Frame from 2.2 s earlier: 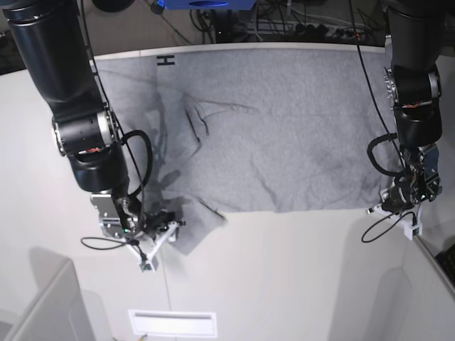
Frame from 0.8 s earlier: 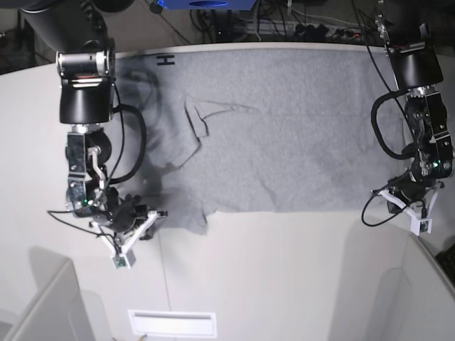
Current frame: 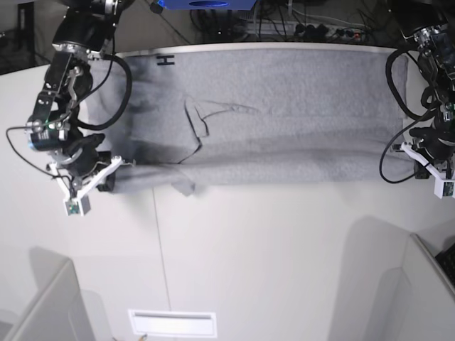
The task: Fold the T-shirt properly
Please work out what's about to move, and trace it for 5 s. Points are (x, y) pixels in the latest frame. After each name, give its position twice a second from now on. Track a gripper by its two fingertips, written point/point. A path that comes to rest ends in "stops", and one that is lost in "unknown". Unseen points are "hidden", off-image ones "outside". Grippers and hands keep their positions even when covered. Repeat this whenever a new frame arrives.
grey T-shirt with black lettering: (245, 117) (242, 104) (239, 99) (236, 97) (236, 97) (236, 97) (236, 109) (237, 137) (239, 150) stops
robot's left gripper: (418, 175)/(416, 175) (414, 142)/(412, 142) (409, 112)/(407, 112) (405, 92)/(404, 91) (412, 92)/(398, 89) (392, 111)/(391, 111) (384, 104)/(383, 104) (378, 155)/(378, 155) (391, 184)/(391, 184) (420, 156)/(394, 164) (400, 153)/(375, 160)
robot's right gripper: (108, 192)/(108, 192) (107, 143)/(107, 143) (101, 124)/(101, 124) (98, 106)/(97, 106) (105, 101)/(92, 98) (116, 132)/(116, 132) (110, 134)/(110, 134) (102, 168)/(102, 168) (109, 194)/(109, 194) (131, 174)/(131, 174) (133, 170)/(133, 170)

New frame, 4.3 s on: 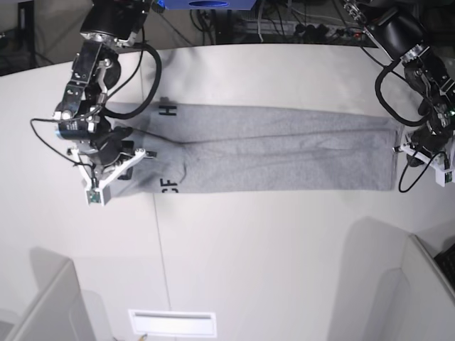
grey T-shirt with black lettering: (239, 150) (239, 150) (239, 150) (247, 150) (253, 150) (243, 150) (230, 150) (224, 150) stops
robot's left gripper: (412, 163)/(407, 165) (410, 148)/(386, 158) (386, 153)/(383, 154) (404, 156)/(402, 157) (412, 173)/(409, 173) (362, 171)/(359, 170) (303, 163)/(299, 162) (284, 159)/(281, 158) (280, 161)/(276, 160) (271, 163)/(268, 162) (271, 164)/(268, 163)
robot's right gripper: (127, 181)/(126, 181) (133, 170)/(133, 170) stops

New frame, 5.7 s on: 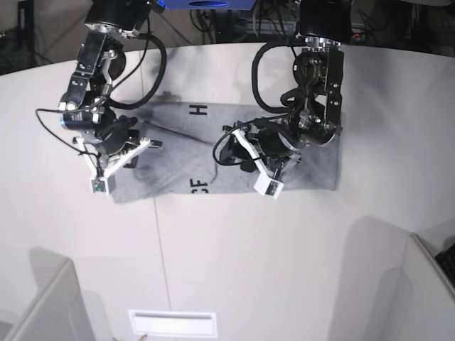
grey T-shirt with black lettering: (223, 150) (223, 150) (223, 150) (223, 151) (223, 150) (223, 149) (223, 151) (241, 154) (259, 155) (261, 154) (263, 153)
robot's left gripper: (239, 168)/(221, 161) (397, 150)/(397, 150) (417, 126)/(417, 126) (416, 130)/(416, 130) (377, 140)/(377, 140) (338, 151)/(338, 151) (298, 153)/(298, 153) (318, 153)/(318, 153) (322, 145)/(322, 145) (326, 139)/(325, 139) (331, 132)/(330, 131)
robot's right gripper: (131, 170)/(131, 170) (118, 192)/(90, 178) (117, 168)/(95, 154) (158, 159)/(134, 152) (151, 158)/(144, 155) (141, 160)/(139, 160) (163, 181)/(161, 181) (215, 170)/(213, 171) (251, 173)/(248, 173) (268, 167)/(266, 168) (270, 162)/(267, 162)

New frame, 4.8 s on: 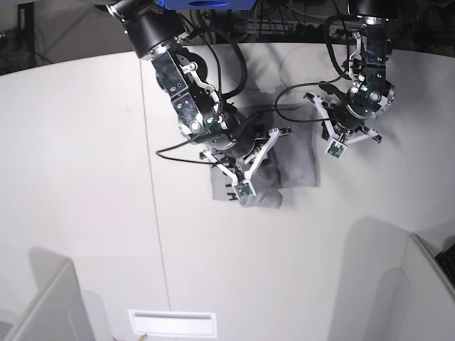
robot's left gripper: (324, 138)/(324, 137) (359, 117)/(359, 117) (390, 113)/(390, 113) (391, 111)/(391, 111) (414, 102)/(414, 102) (415, 103)/(415, 103) (415, 105)/(415, 105) (415, 105)/(415, 105) (416, 111)/(416, 111) (418, 114)/(417, 114) (418, 116)/(418, 116)
robot's right gripper: (266, 165)/(264, 165) (279, 164)/(277, 164) (274, 168)/(272, 168) (294, 163)/(270, 163) (328, 158)/(304, 163) (280, 194)/(279, 194) (257, 193)/(257, 193) (307, 191)/(307, 191) (265, 137)/(265, 137) (289, 120)/(288, 121) (331, 127)/(331, 127)

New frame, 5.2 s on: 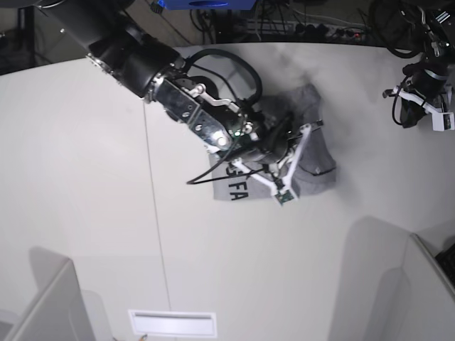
grey T-shirt with black lettering: (269, 148) (270, 148) (270, 148) (268, 146) (272, 146) (240, 124) (240, 116) (238, 126) (228, 136) (223, 142) (223, 142)
robot's left gripper: (403, 126)/(403, 126) (367, 131)/(339, 131) (329, 140)/(304, 142) (304, 143)/(300, 143) (300, 153)/(297, 152) (266, 149)/(264, 145) (255, 152)/(255, 147) (239, 155)/(239, 151) (225, 165)/(226, 160) (224, 169)/(224, 164) (221, 193)/(221, 171)
robot's right gripper: (295, 161)/(295, 161) (238, 154)/(238, 154) (200, 148)/(199, 148) (164, 131)/(163, 131) (139, 126)/(139, 126) (103, 118)/(103, 118) (100, 102)/(99, 102) (98, 96)/(98, 96) stops

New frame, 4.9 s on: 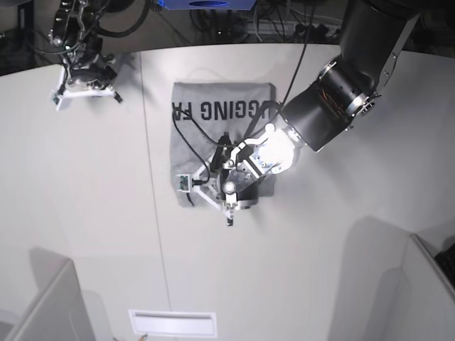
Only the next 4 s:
robot's left gripper: (222, 182)/(222, 171) (205, 233)/(203, 195) (257, 201)/(257, 200) (281, 102)/(280, 102) (285, 15)/(285, 15) outside (284, 4)/(284, 4) (283, 2)/(283, 2) (286, 6)/(285, 6)
robot's right gripper: (99, 97)/(98, 96) (100, 99)/(100, 99) (84, 109)/(84, 109) (85, 95)/(85, 95) (109, 18)/(109, 18) outside (166, 3)/(166, 3) outside outside

